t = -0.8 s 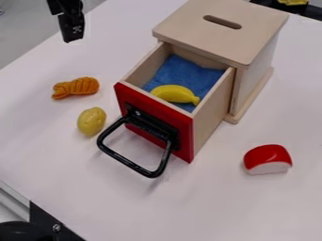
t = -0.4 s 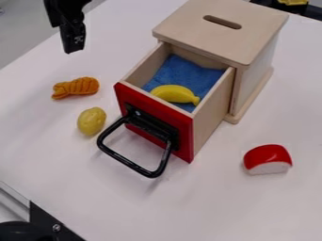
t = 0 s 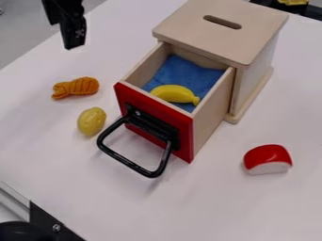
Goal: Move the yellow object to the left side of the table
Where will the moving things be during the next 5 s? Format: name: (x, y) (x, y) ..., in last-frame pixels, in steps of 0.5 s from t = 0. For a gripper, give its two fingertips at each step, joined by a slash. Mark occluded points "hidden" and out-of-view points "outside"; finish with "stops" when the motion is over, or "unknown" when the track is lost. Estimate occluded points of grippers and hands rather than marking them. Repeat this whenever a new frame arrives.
yellow toy banana: (175, 95) (175, 95) (175, 95) (175, 95) (175, 95) (170, 79) (165, 63) (140, 12) (118, 15) (117, 43) (109, 54)
black robot gripper: (75, 47)/(57, 23) (122, 53)/(107, 26) (154, 64)/(143, 36) (164, 85)/(155, 59) (174, 107)/(167, 82) (166, 89)/(161, 71) (158, 71)/(155, 61) (135, 18)/(132, 10) (115, 20)/(111, 12) (113, 48)/(108, 40) (106, 59)/(98, 50)

